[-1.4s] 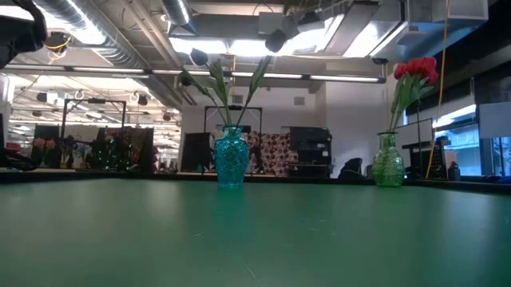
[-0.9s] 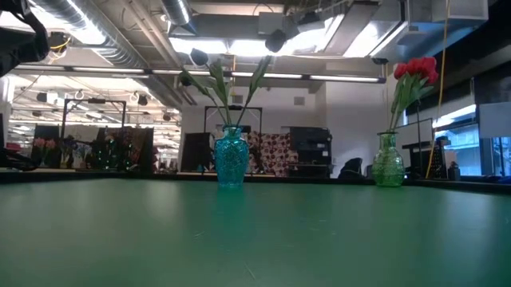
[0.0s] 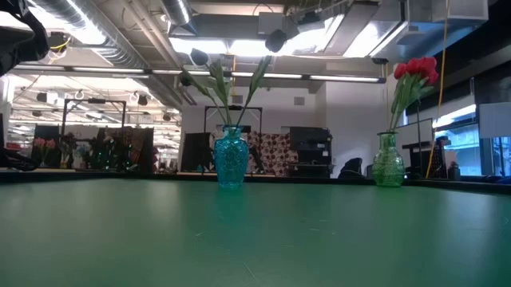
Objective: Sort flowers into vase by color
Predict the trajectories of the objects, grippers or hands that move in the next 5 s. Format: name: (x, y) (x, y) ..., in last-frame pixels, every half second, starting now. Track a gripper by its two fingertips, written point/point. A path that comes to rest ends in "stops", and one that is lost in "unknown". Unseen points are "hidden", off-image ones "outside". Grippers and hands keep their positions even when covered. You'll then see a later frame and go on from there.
robot's left gripper: outside outside outside outside outside outside outside outside outside outside (153, 7)/(153, 7)
robot's right gripper: outside outside outside outside outside outside outside outside outside outside (335, 24)/(335, 26)

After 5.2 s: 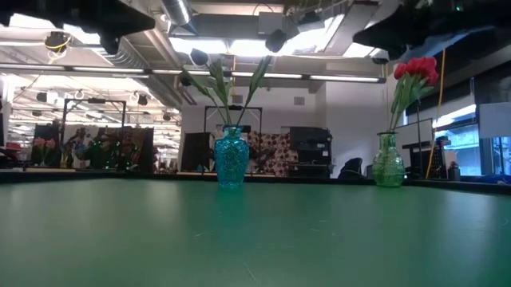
robot's left gripper: (155, 25)/(155, 25) (148, 38)/(148, 38) (116, 28)/(116, 28) (117, 55)/(117, 55) stops
robot's right gripper: (352, 39)/(351, 40) (380, 34)/(379, 35) (412, 35)/(410, 37) (411, 74)/(409, 76) (410, 77)/(408, 79) stops

